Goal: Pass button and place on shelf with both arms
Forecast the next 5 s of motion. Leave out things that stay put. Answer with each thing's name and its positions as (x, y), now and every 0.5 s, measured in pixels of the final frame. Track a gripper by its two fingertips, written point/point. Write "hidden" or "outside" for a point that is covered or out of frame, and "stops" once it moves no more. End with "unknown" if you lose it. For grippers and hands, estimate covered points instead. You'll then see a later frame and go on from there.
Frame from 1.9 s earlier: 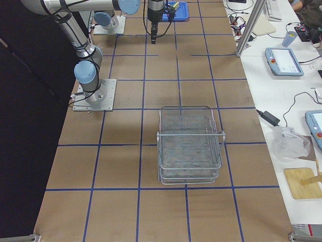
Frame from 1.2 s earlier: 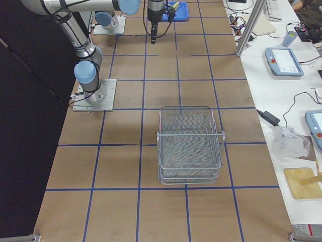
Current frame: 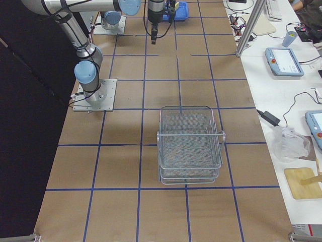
robot's left gripper: (168, 6)/(171, 11) (169, 11)/(172, 16) (168, 12)/(170, 16) (169, 13)/(169, 15) (173, 11)/(172, 13) (178, 12)/(175, 13) (185, 18)/(181, 19) (186, 23)/(181, 23) (182, 27)/(177, 28) (181, 28)/(176, 29) (180, 29)/(175, 29)
robot's right gripper: (154, 34)/(153, 44) (155, 34)/(154, 44) (155, 33)/(153, 44) (155, 34)/(153, 44) (156, 34)/(158, 44) (157, 32)/(164, 43) (158, 33)/(170, 41) (161, 33)/(175, 38) (163, 31)/(178, 35) (169, 33)/(183, 38) (172, 32)/(186, 36)

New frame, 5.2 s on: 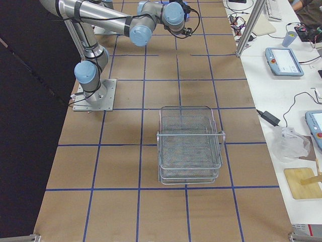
red and blue push button: hidden hidden hidden hidden hidden hidden (179, 38) (179, 58) (180, 79) (180, 95) (181, 105)
robot's left gripper: (181, 29)/(175, 29) (181, 29)/(175, 29) (180, 29)/(175, 29) (180, 28)/(175, 28) (179, 28)/(174, 29) (182, 25)/(170, 26) (183, 14)/(170, 16) outside/(170, 2) outside/(168, 1) outside/(165, 1) outside
robot's right gripper: (172, 31)/(186, 35) (170, 28)/(185, 32) (170, 25)/(184, 28) (170, 24)/(184, 28) (174, 25)/(181, 27) (174, 25)/(181, 27) (176, 36)/(183, 37) (177, 58)/(184, 60) (176, 76)/(183, 78) (178, 98)/(185, 101) (180, 107)/(186, 111)

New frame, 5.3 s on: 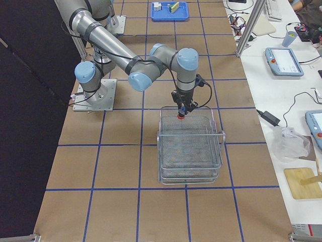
robot's right gripper: (179, 110)/(185, 114) (178, 109)/(187, 115) (174, 102)/(187, 112) (168, 80)/(176, 92) (166, 50)/(169, 62) (159, 35)/(160, 46) (153, 31)/(151, 41) (153, 31)/(150, 41) (153, 33)/(150, 42) stops

